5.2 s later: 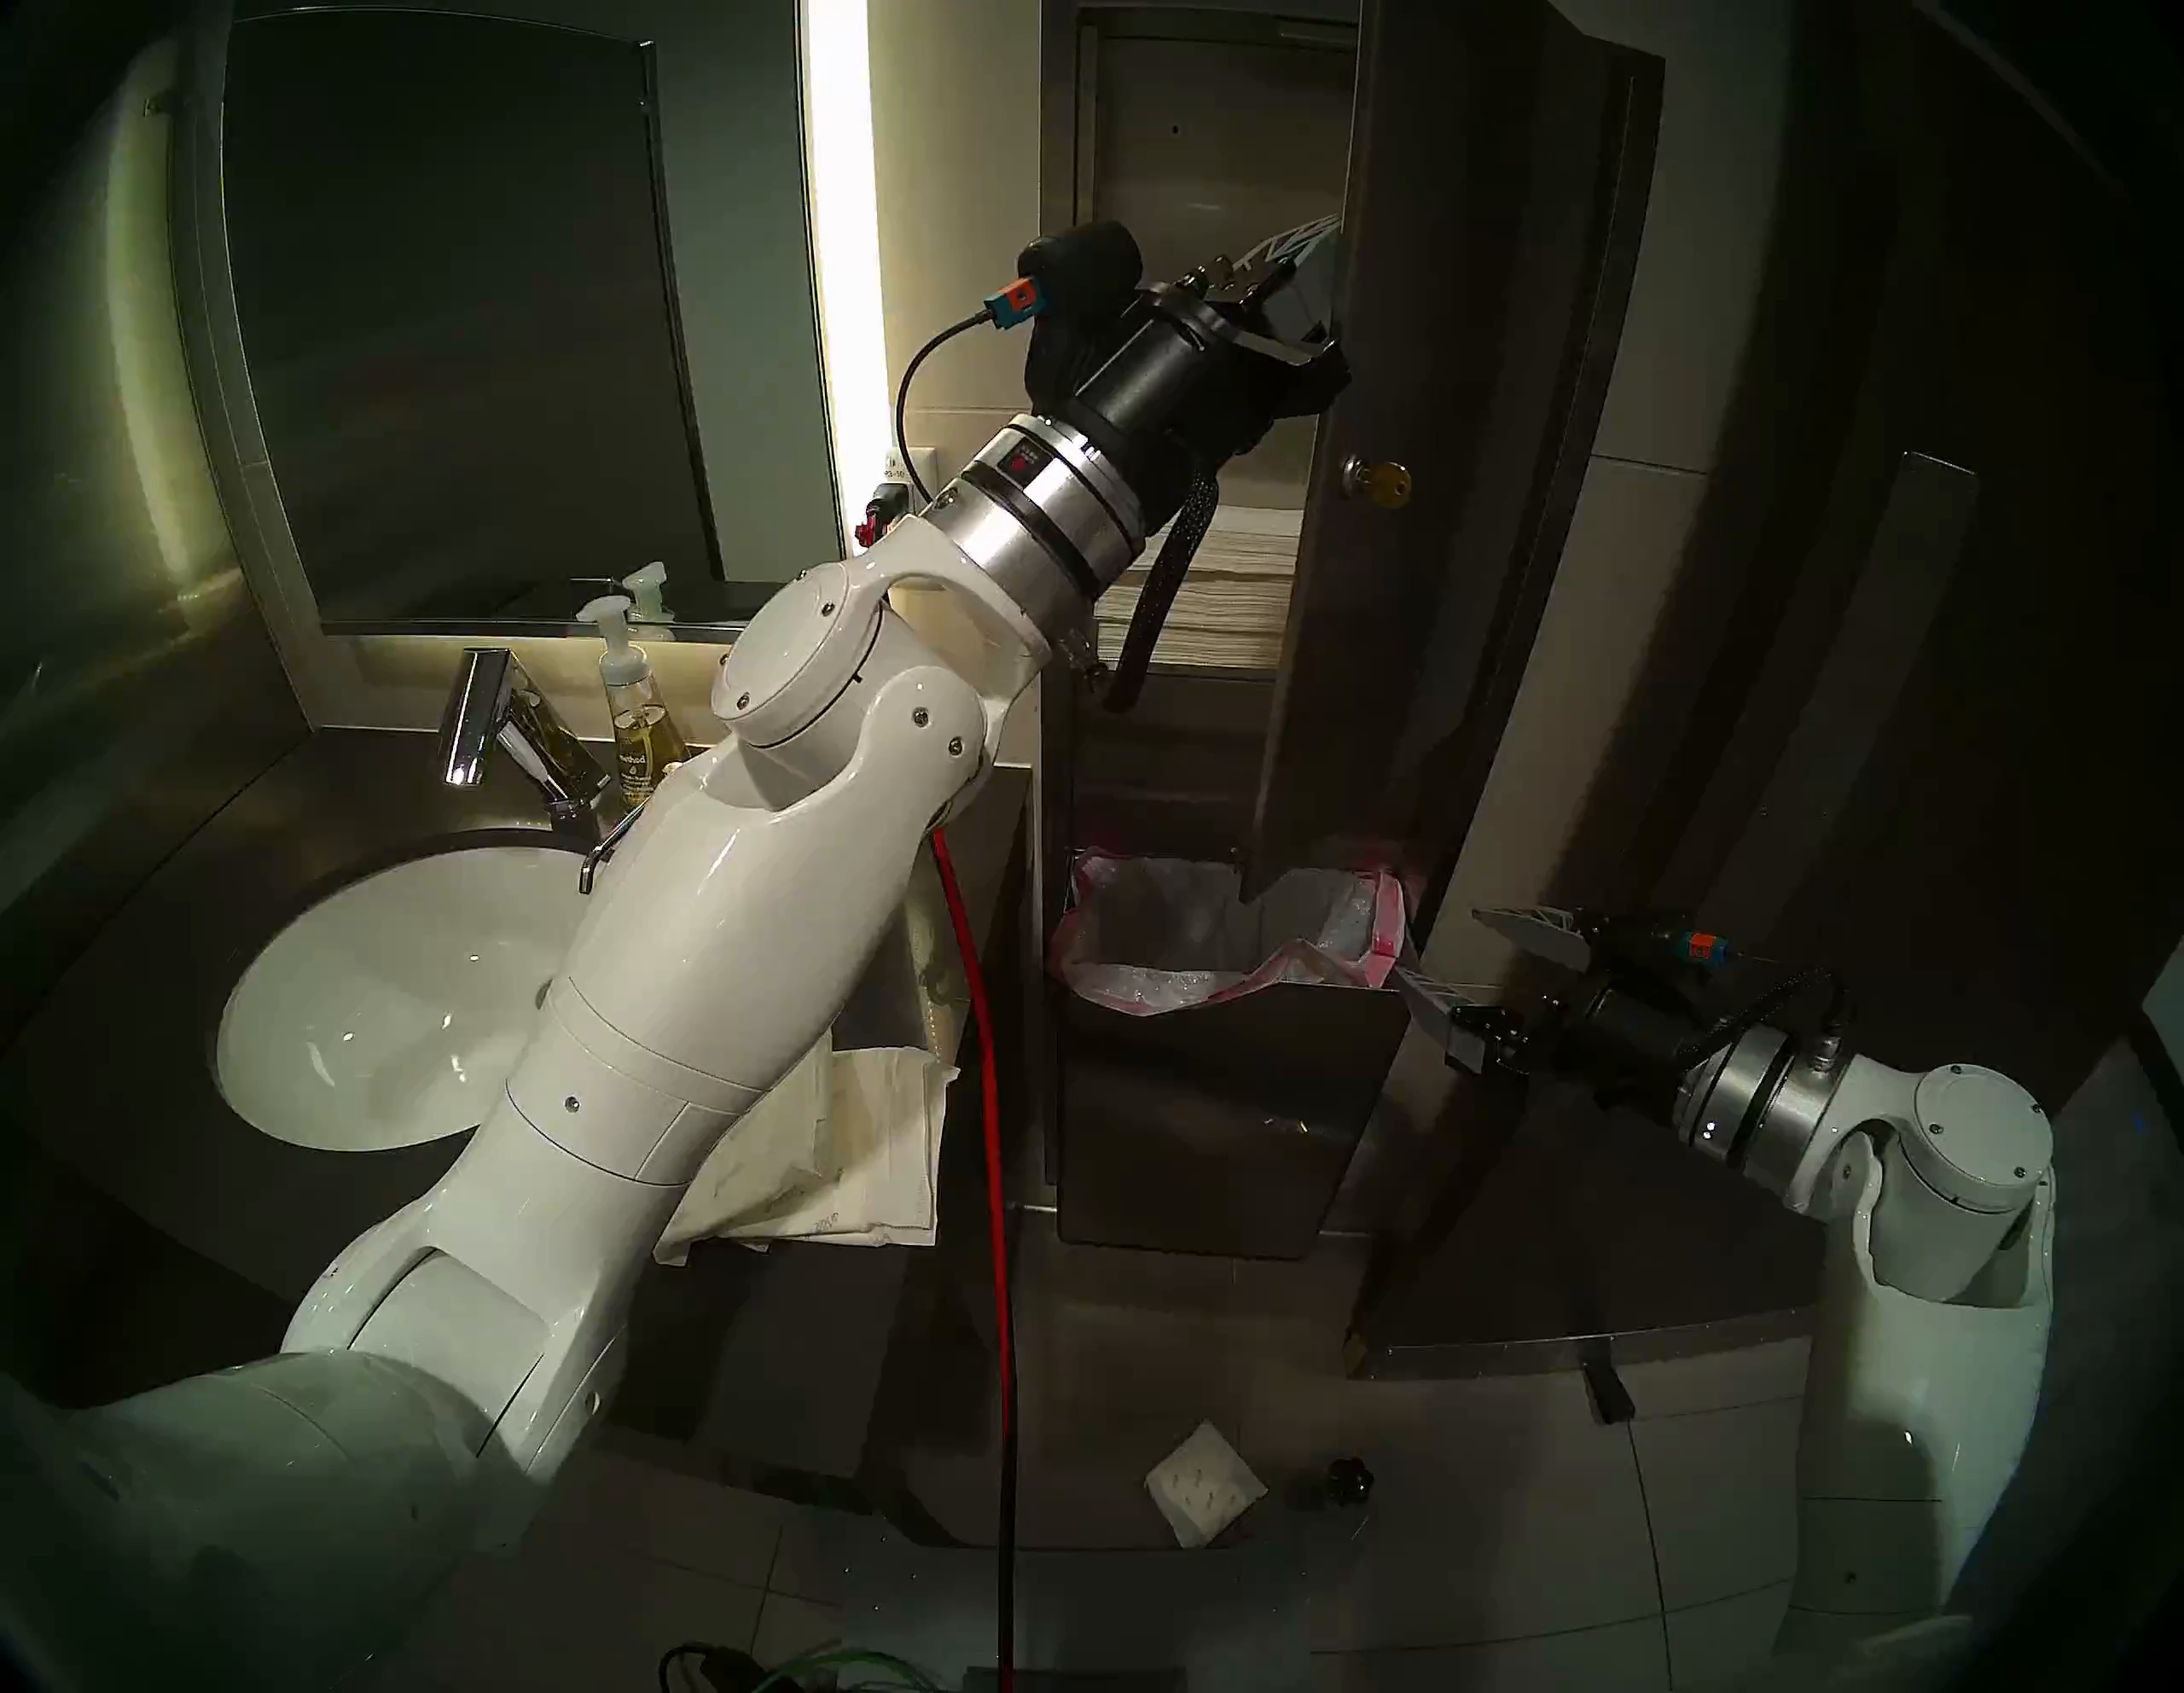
steel towel dispenser door: (1443, 423) (1481, 433) (1499, 440) (1536, 451) (1552, 454) (1547, 453) (1534, 451) (1532, 451) (1560, 457) (1611, 469) (1613, 470)
small brass key: (1382, 485) (1450, 498) (1486, 506) (1566, 524) (1592, 528) (1580, 526) (1564, 525) (1558, 523) (1606, 532) (1695, 552) (1697, 552)
robot's left gripper: (1297, 260)/(1302, 261) (1365, 241)/(1370, 241) (1401, 226)/(1406, 226) (1496, 244)/(1502, 244) (1533, 248)/(1538, 247) (1519, 244)/(1524, 244) (1495, 229)/(1501, 228) (1483, 227)/(1487, 226) (1553, 263)/(1558, 262) (1653, 281)/(1658, 281) (1645, 275)/(1651, 274)
robot's right gripper: (1527, 941)/(1455, 1000) (1527, 940)/(1456, 999) (1527, 940)/(1456, 999) (1527, 940)/(1455, 999) (1527, 940)/(1455, 999) (1527, 940)/(1455, 998) (1532, 937)/(1460, 995) (1548, 958)/(1546, 960) (1551, 961)/(1549, 962) (1534, 962)/(1532, 964) (1532, 963)/(1530, 965)

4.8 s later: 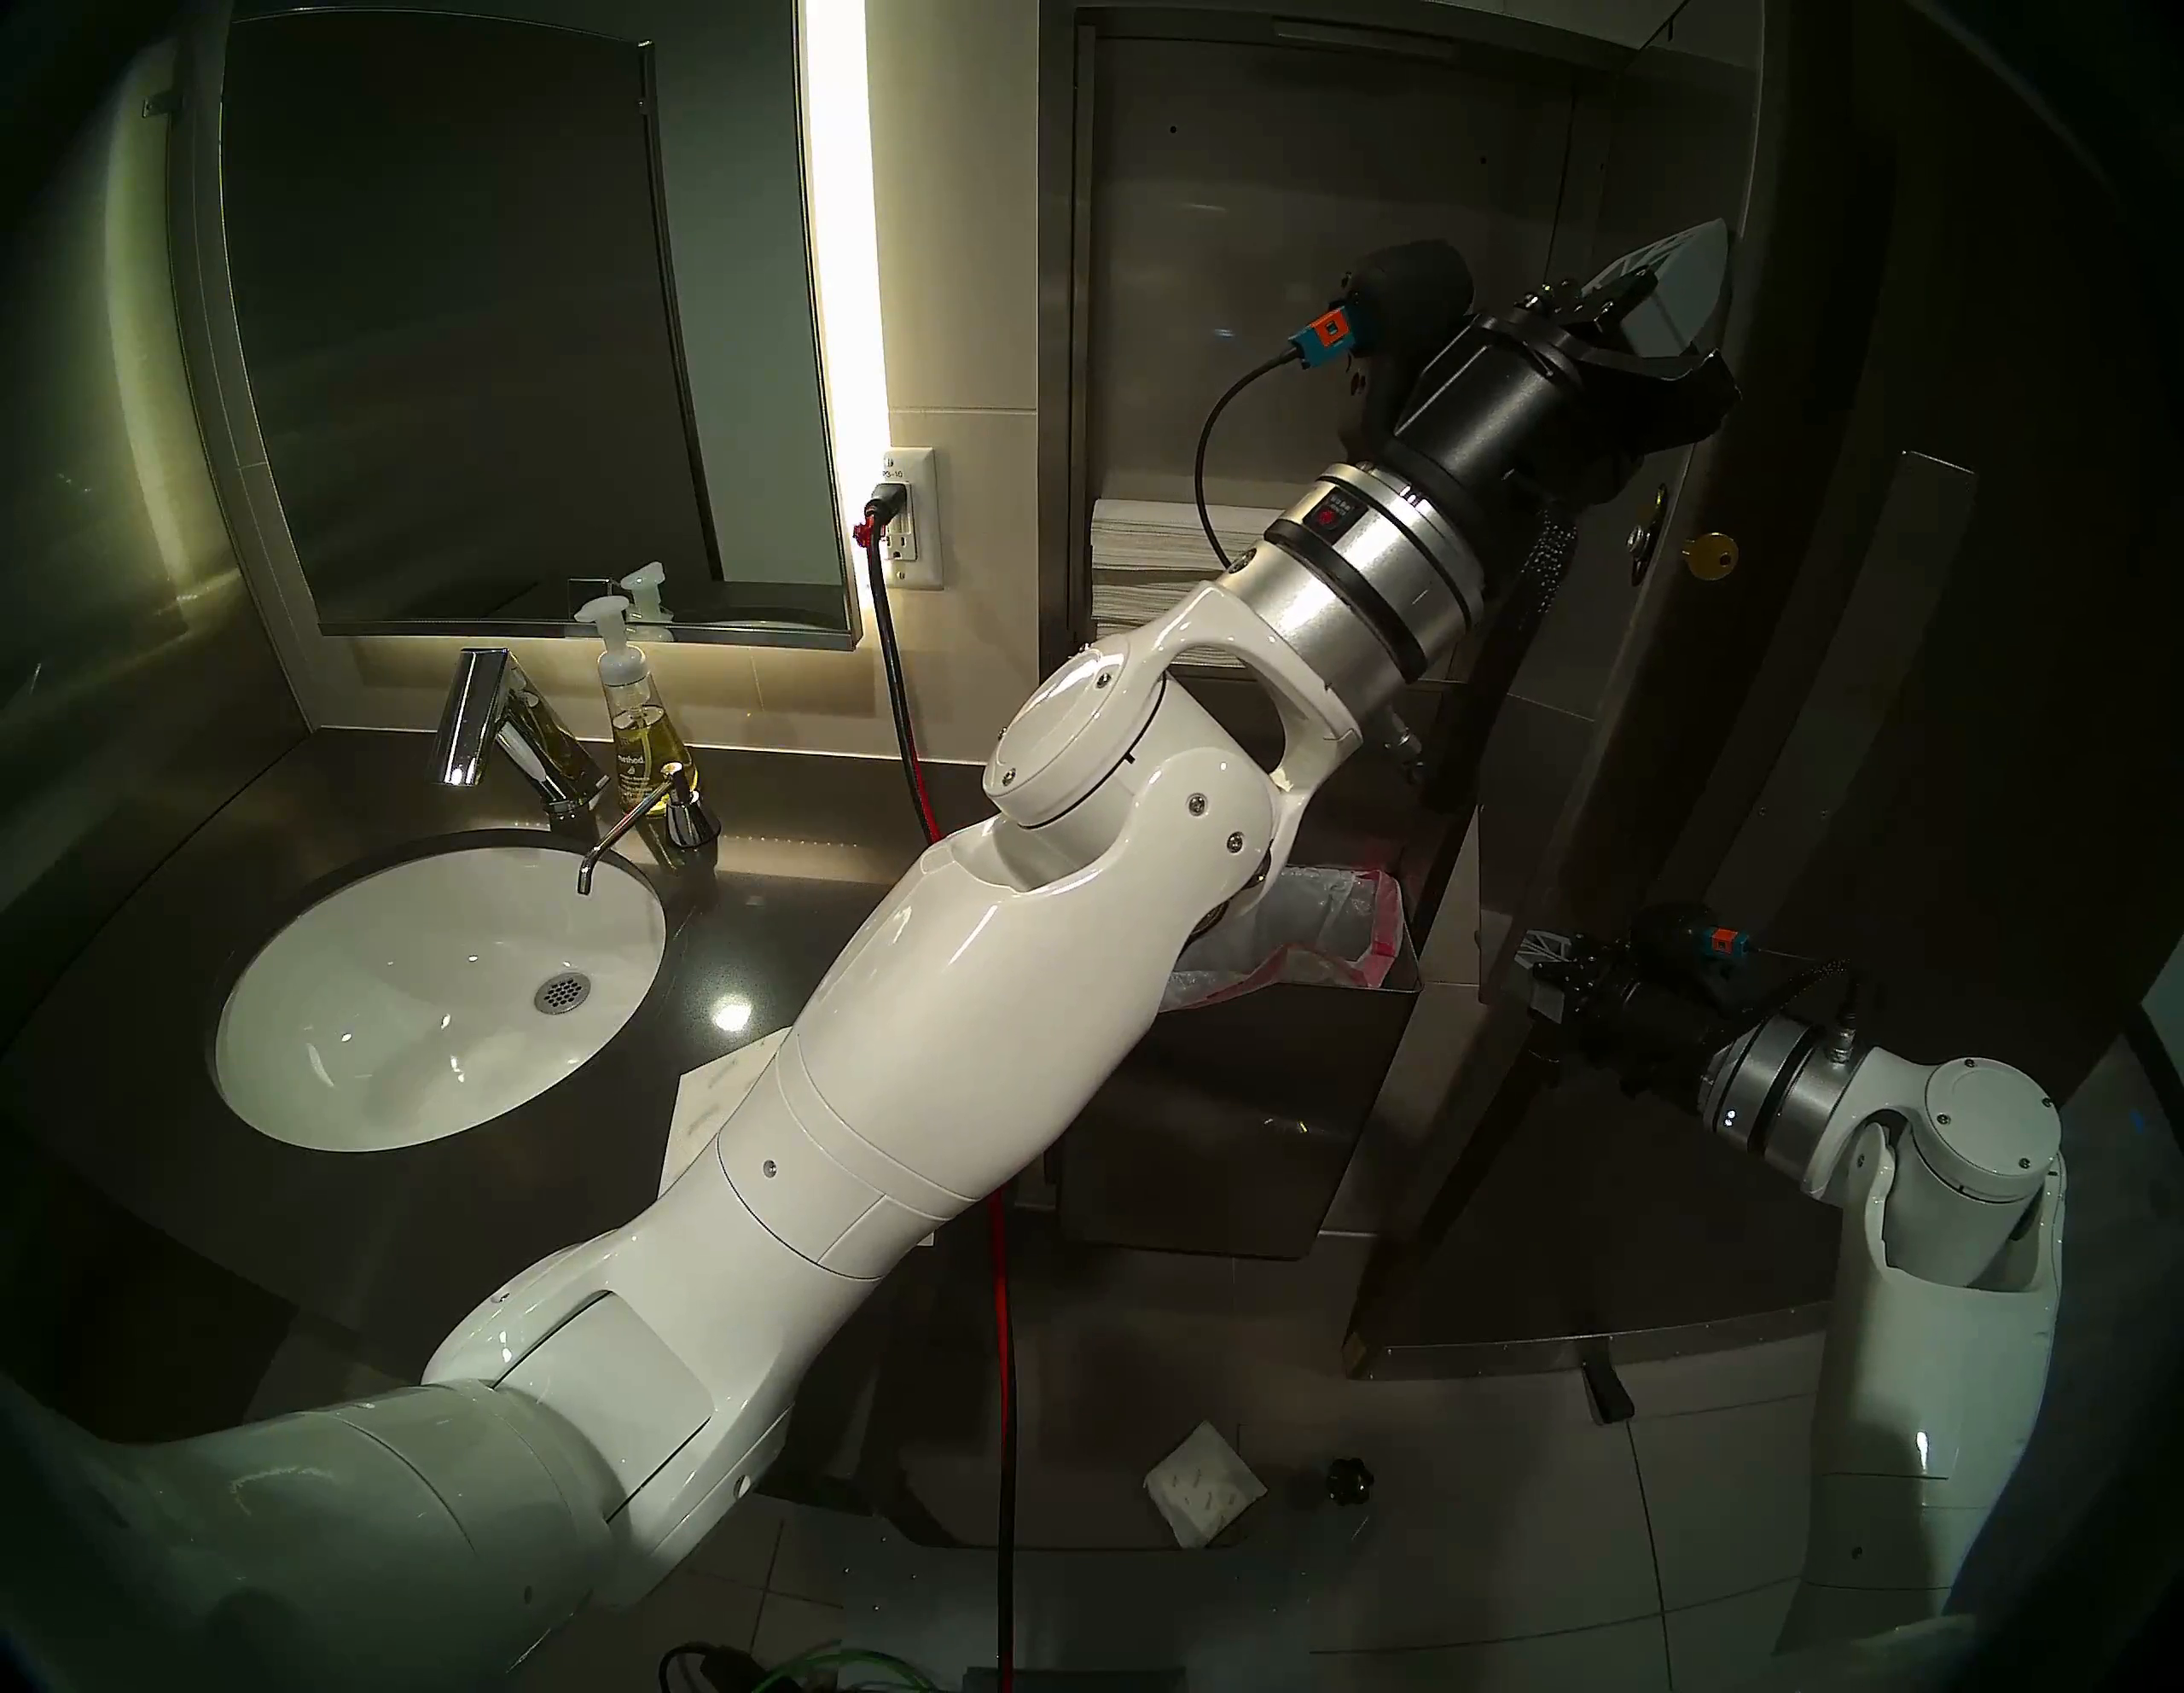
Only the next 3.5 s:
small brass key: (1710, 556) (1679, 546) (1665, 546) stops
robot's left gripper: (1660, 280)/(1666, 279) (1620, 283)/(1625, 282) (1586, 310)/(1592, 309) (1490, 362)/(1495, 361) (1335, 446)/(1340, 447) (1108, 421)/(1113, 421) (1002, 450)/(1007, 450) (950, 488)/(955, 488)
robot's right gripper: (1532, 962)/(1530, 964) (1517, 965)/(1515, 966) (1500, 962)/(1499, 963) (1483, 955)/(1481, 957) (1474, 944)/(1472, 945) (1474, 931)/(1472, 933) (1477, 906)/(1475, 908) (1468, 903)/(1466, 904)

